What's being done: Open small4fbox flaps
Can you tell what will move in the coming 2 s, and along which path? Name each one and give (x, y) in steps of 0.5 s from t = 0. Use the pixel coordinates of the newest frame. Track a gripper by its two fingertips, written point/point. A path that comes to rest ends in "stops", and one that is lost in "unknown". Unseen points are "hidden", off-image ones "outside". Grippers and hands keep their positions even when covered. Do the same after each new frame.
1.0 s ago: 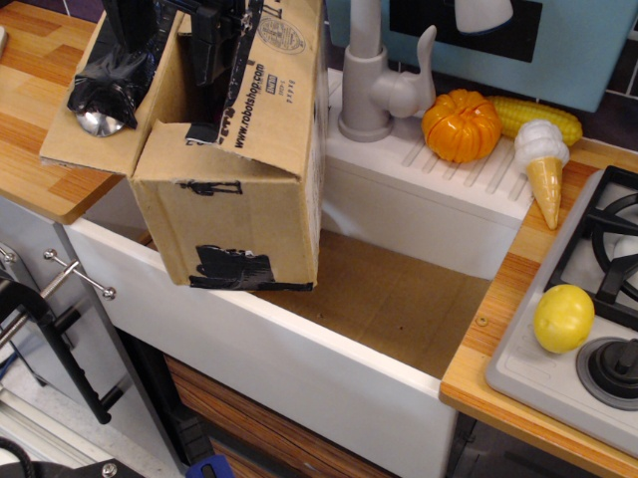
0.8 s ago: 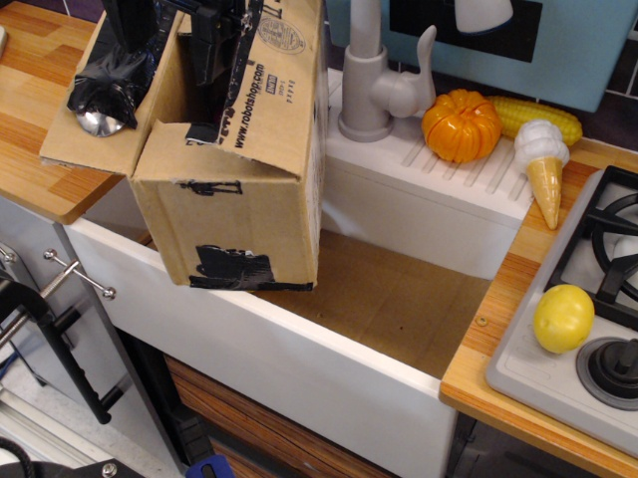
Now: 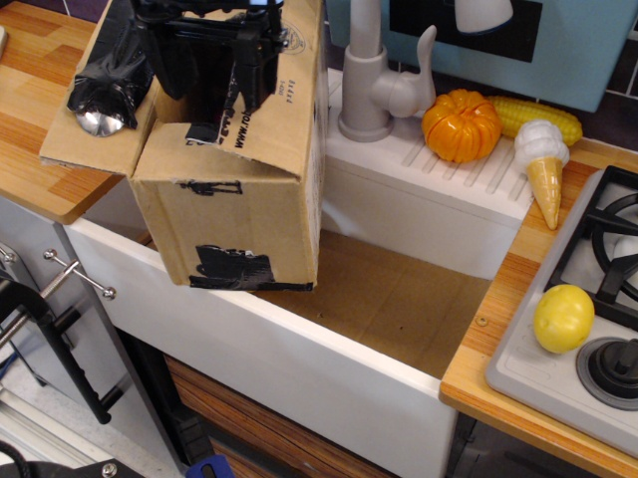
cardboard box flap with printed text: (274, 82) (274, 82) (276, 81) (292, 71) (305, 62)
black robot gripper: (176, 98)/(252, 111) (205, 118)/(284, 120) (216, 119)/(298, 117) (249, 91)/(329, 91) (280, 63)/(361, 68)

